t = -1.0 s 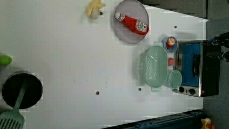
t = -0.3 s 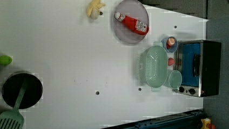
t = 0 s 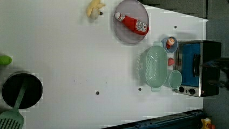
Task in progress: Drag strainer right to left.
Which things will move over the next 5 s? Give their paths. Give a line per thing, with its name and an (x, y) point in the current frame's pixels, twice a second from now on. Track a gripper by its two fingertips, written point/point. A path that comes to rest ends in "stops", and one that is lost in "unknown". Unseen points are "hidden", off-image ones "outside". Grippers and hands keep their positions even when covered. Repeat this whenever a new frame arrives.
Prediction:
green oval strainer: (154, 67) (154, 67) (154, 67) (153, 67) (150, 68) (140, 70) (132, 70) (123, 70) (113, 69) (98, 70) (91, 72)
black robot gripper: (201, 65)/(208, 82) (159, 67)/(165, 82) (150, 64)/(153, 80) (146, 63)/(148, 79) (141, 63)/(142, 79) (131, 65)/(132, 81) (120, 63)/(121, 80) (110, 62)/(111, 79) (99, 61)/(99, 79) (86, 64)/(87, 80) (79, 68)/(82, 85)

